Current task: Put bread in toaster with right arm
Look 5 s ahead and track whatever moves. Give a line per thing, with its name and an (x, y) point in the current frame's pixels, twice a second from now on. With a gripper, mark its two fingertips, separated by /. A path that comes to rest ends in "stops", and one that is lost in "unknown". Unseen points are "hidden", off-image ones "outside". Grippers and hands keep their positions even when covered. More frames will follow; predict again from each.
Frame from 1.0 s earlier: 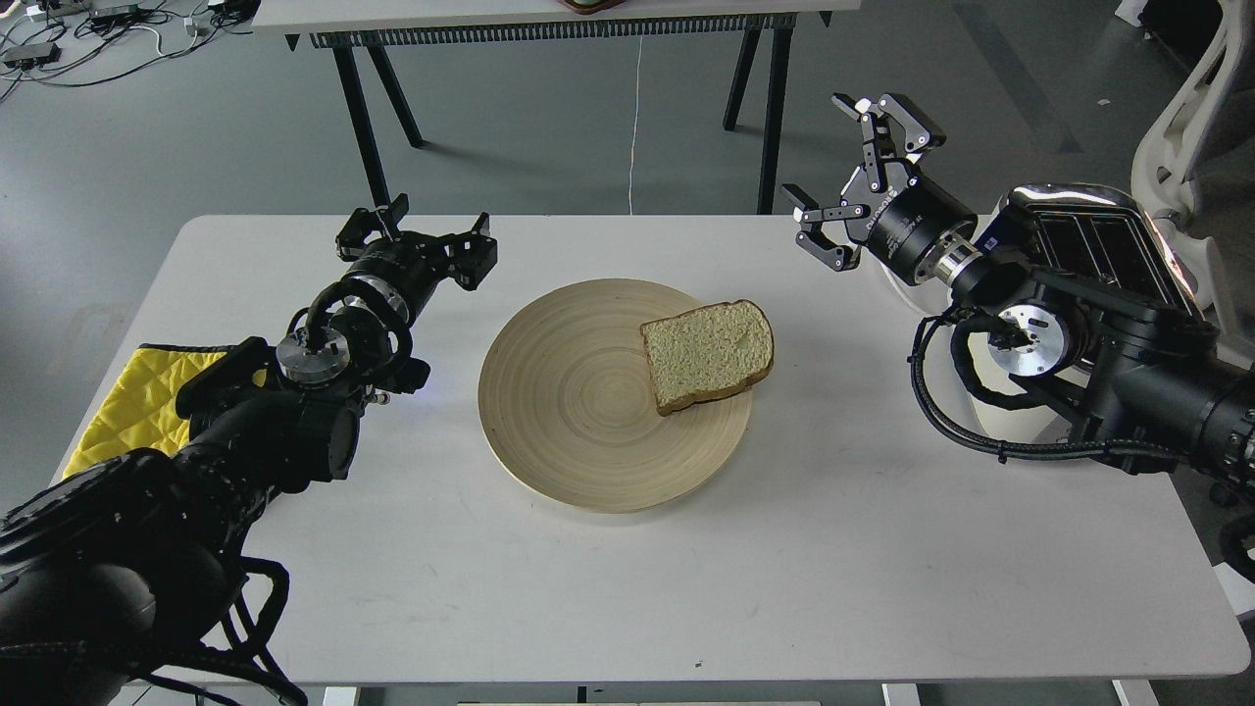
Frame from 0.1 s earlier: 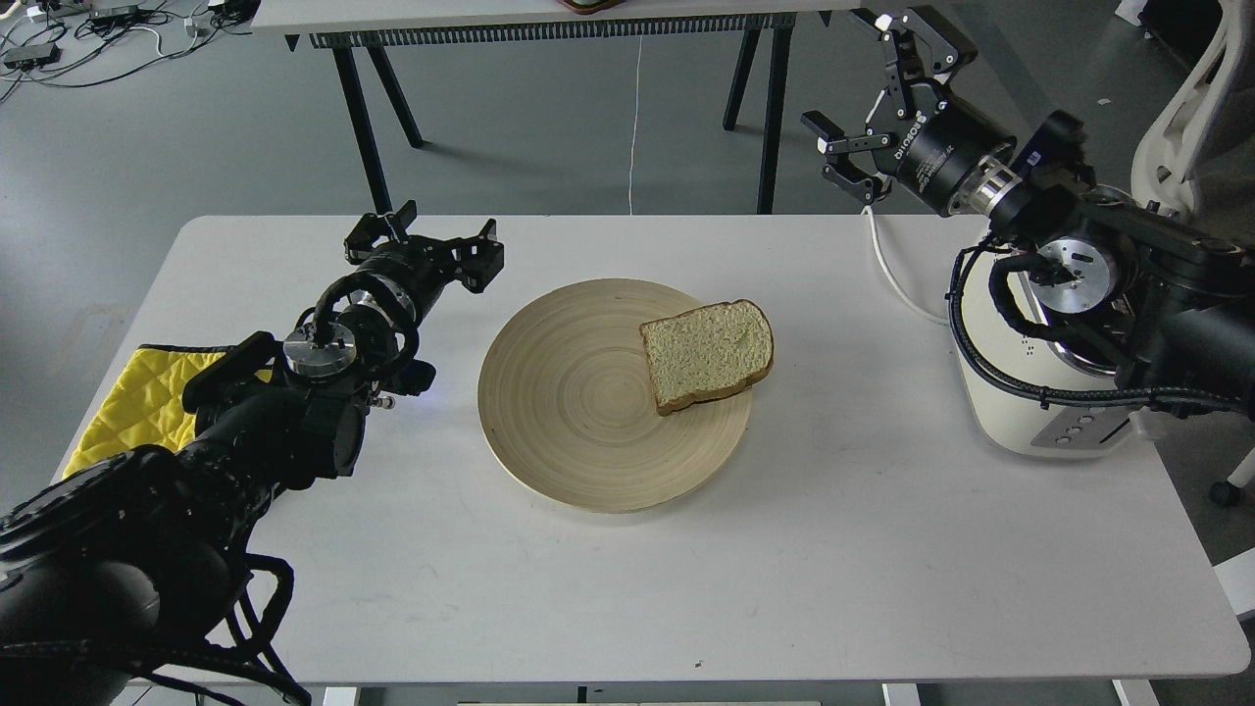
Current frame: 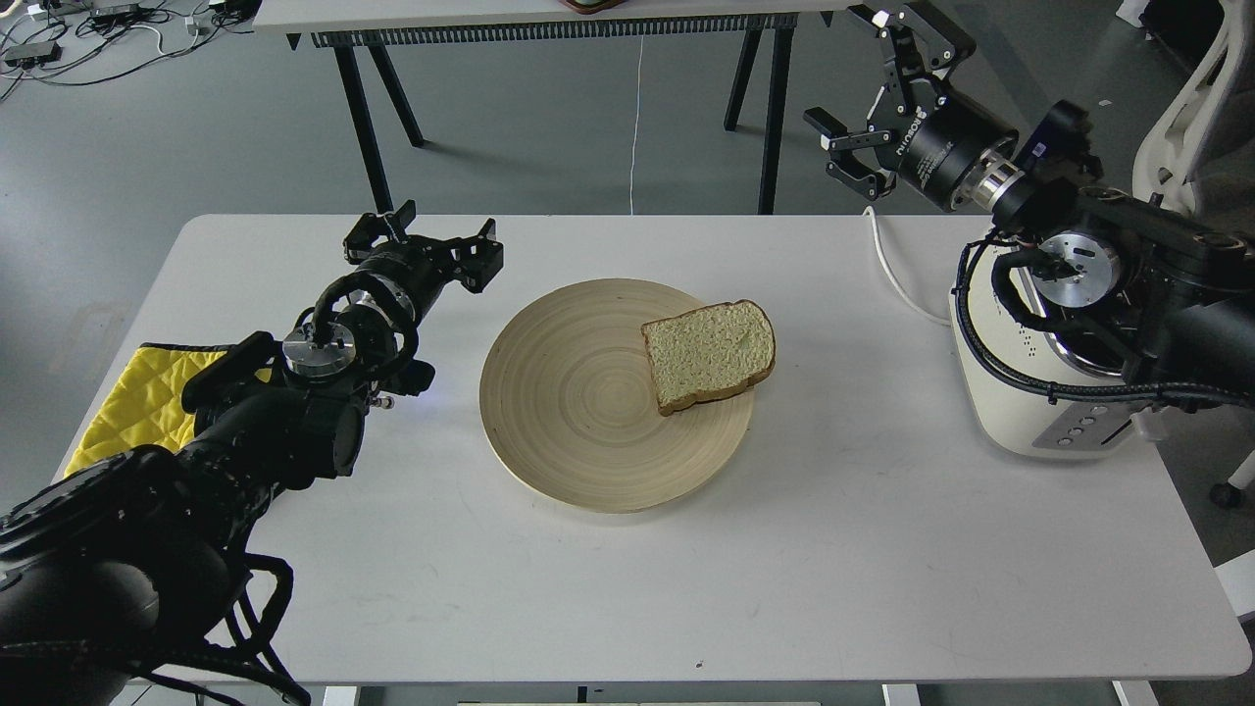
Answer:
slice of bread: (706, 355) (706, 355) (706, 355) (706, 355) (706, 355) (706, 355) (706, 355) (704, 355) (704, 353) (757, 205) (995, 58)
robot's right gripper: (858, 16)/(819, 109) (843, 75)/(857, 145) (815, 147)/(852, 197) (797, 229)/(840, 270) (770, 275)/(812, 315) (754, 296)/(793, 333) (739, 313)/(771, 342) (746, 319)/(762, 333) (752, 319)/(759, 325) (806, 164)/(810, 169) outside

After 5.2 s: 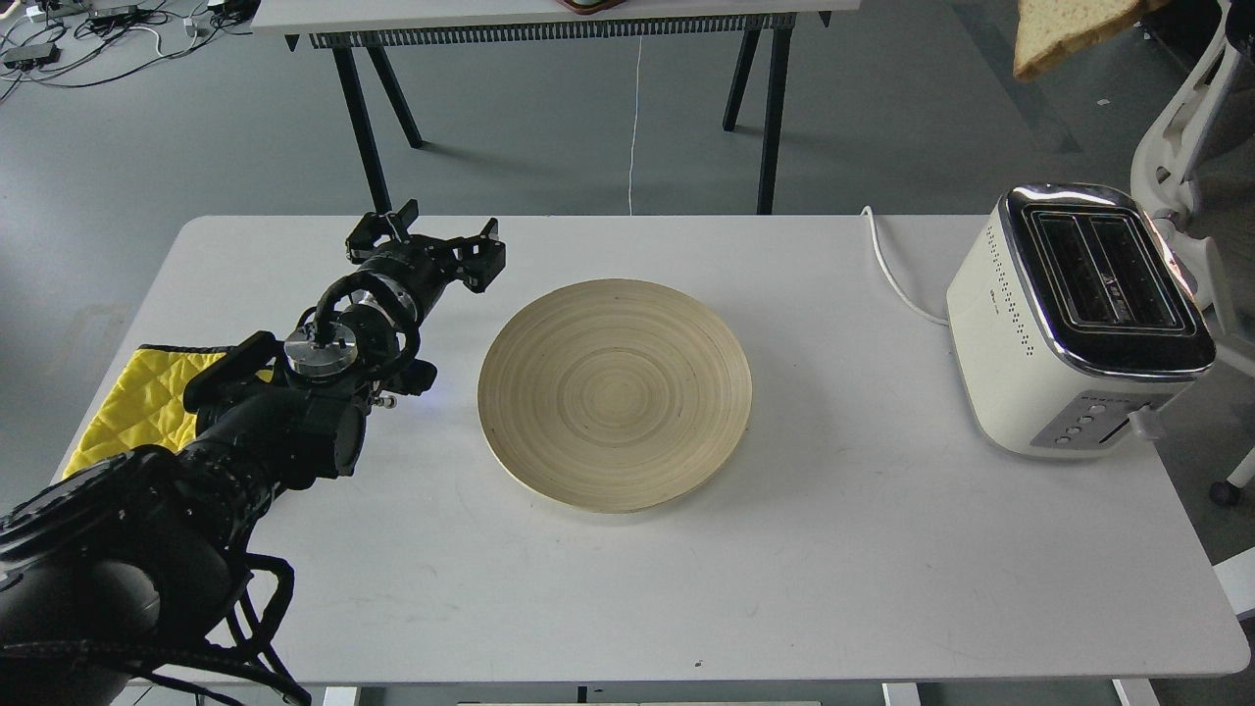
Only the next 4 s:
slice of bread: (1084, 4) (1144, 143) (1161, 185) (1157, 202) (1143, 223) (1118, 246) (1083, 264) hidden (1077, 263)
robot's right gripper: outside (1211, 73)/(1217, 79) (1234, 130)/(1242, 135) (1218, 145)/(1225, 150) (1194, 160)/(1203, 164) (1160, 194)/(1174, 201) (1086, 188)/(1155, 225) outside/(953, 66) (800, 65)/(762, 153)

